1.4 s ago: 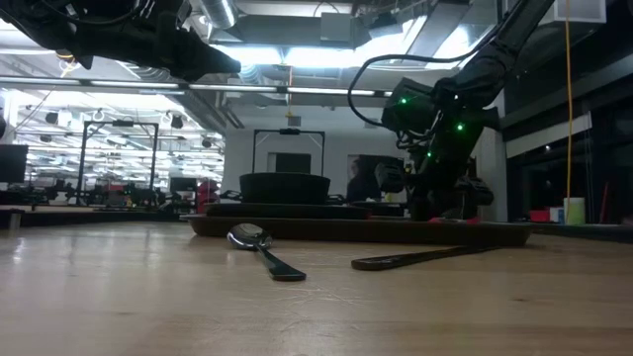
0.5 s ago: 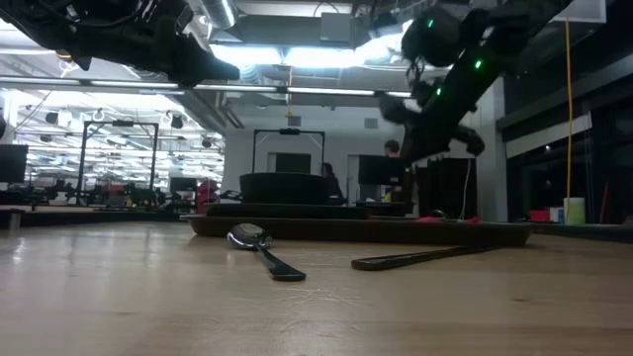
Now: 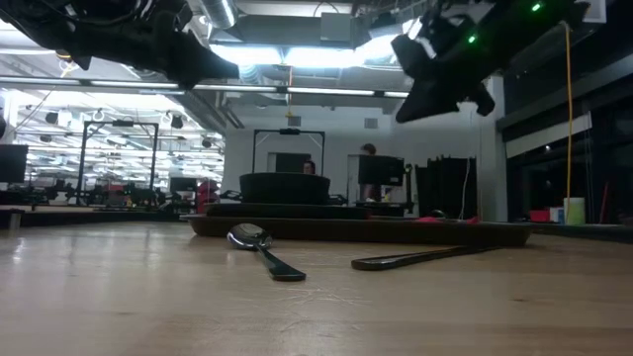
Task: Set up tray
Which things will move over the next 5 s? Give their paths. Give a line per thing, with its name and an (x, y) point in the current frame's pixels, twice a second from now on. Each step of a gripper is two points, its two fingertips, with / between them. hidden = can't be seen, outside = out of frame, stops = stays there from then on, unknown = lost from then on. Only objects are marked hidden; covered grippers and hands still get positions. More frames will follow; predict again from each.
robot's left gripper: (239, 74)/(239, 70) (214, 74)/(210, 69) (188, 70)/(182, 64) stops
robot's right gripper: (397, 119)/(397, 119) (381, 99)/(382, 99) (315, 80)/(315, 80) (261, 139)/(261, 139) (252, 151)/(254, 152) (240, 151)/(260, 157) (252, 159)/(281, 165) (255, 199)/(285, 201) (248, 237)/(279, 236) (245, 249)/(275, 248) (255, 251)/(269, 250)

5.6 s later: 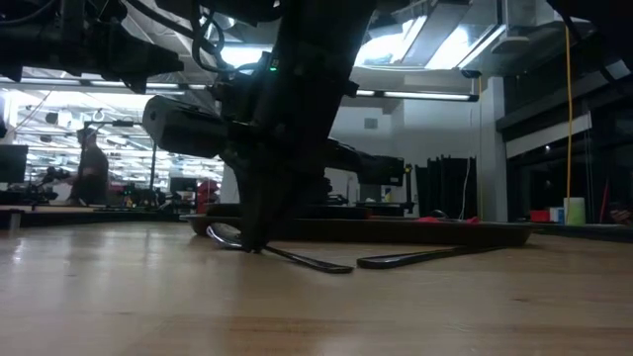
metal spoon: (271, 250) (234, 174) (289, 141) (278, 133) (233, 130) (235, 67) (278, 101) (310, 118) (348, 118) (374, 128) (380, 147)
robot's right gripper: (249, 247)/(253, 247) (214, 176)/(219, 177) (265, 143)/(269, 143) (262, 134)/(265, 134) (197, 106)/(202, 107) (190, 56)/(195, 59) (253, 81)/(256, 82) (255, 84)/(257, 85) (321, 89)/(324, 91) (364, 120)/(366, 121) (367, 138)/(369, 139)

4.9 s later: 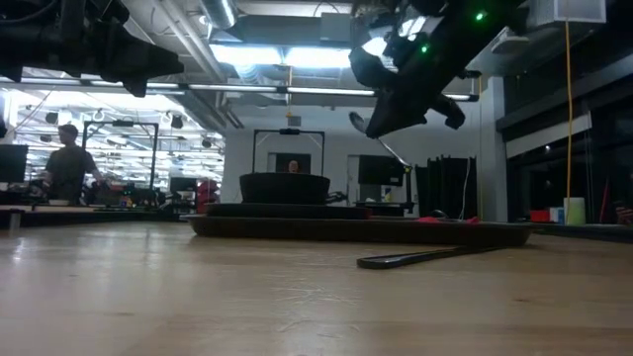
metal spoon: (380, 141) (385, 162) (392, 174) (395, 185) (399, 203) (402, 213) hidden hidden hidden hidden hidden
robot's right gripper: (367, 132)/(369, 132) (377, 160)/(379, 160) (382, 170)/(384, 170) (387, 176)/(389, 176) (390, 203)/(392, 203) (392, 210)/(394, 211) (394, 218)/(396, 219) (393, 219)/(396, 219) (393, 218)/(397, 219) (388, 201)/(391, 202) (378, 155)/(382, 156)

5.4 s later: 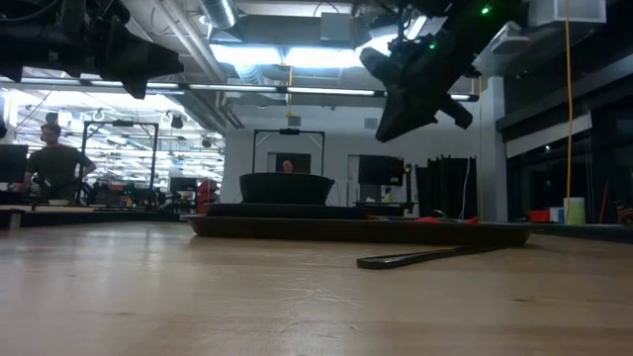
robot's left gripper: (184, 69)/(179, 60) (182, 62)/(175, 51) (195, 75)/(188, 66) (207, 103)/(200, 96) (208, 107)/(201, 100) (204, 104)/(195, 96) (202, 75)/(191, 67) (223, 119)/(222, 119) (269, 123)/(269, 123) (378, 144)/(378, 144) (419, 211)/(419, 211)
robot's right gripper: (376, 136)/(380, 138) (407, 130)/(411, 132) (478, 164)/(483, 166) (414, 171)/(418, 174) (351, 170)/(352, 171) (453, 152)/(453, 152) (449, 117)/(449, 117) (449, 109)/(449, 109) (466, 182)/(466, 182) (467, 166)/(467, 167) (477, 179)/(477, 179)

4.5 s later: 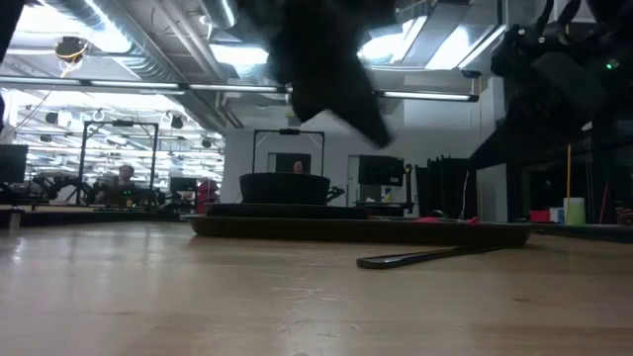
metal table knife: (427, 256) (427, 256) (427, 256) (427, 256) (428, 256) (428, 257) (427, 257) (431, 257) (454, 258) (481, 260) (481, 260)
robot's left gripper: (378, 144)/(378, 144) (419, 211)/(419, 211) (369, 237)/(369, 237) (364, 238)/(365, 238) (362, 247)/(362, 247) (357, 252)/(358, 252) (387, 240)/(387, 240) (381, 258)/(382, 258) (351, 269)/(352, 269) (346, 259)/(346, 259) (384, 209)/(385, 209)
robot's right gripper: (467, 166)/(467, 167) (477, 179)/(477, 179) (468, 176)/(468, 176) (467, 176)/(467, 176) (467, 176)/(467, 176) (468, 176)/(467, 176) (468, 176)/(467, 176) (468, 176)/(467, 176) (468, 177)/(468, 177) (480, 180)/(479, 179) (479, 179)/(478, 179)

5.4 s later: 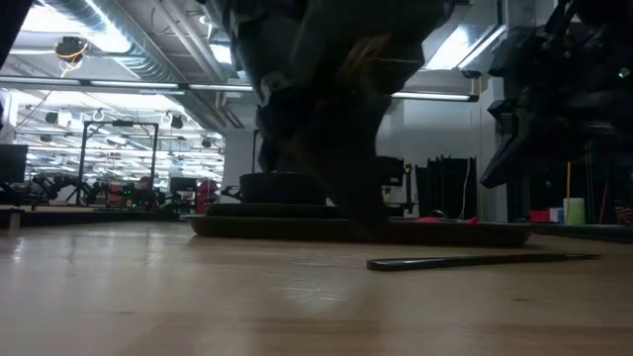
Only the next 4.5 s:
metal table knife: (481, 260) (477, 259) (473, 258) (455, 259) (455, 259) (455, 259) (474, 261) (519, 266) (524, 269) (524, 269)
robot's left gripper: (378, 234)/(379, 234) (376, 242)/(377, 242) (370, 260)/(370, 260) (375, 256)/(375, 256) (404, 235)/(404, 235) (405, 249)/(406, 249) (388, 257)/(388, 257) (380, 257)/(380, 257) (395, 238)/(395, 238) (395, 238)/(395, 238)

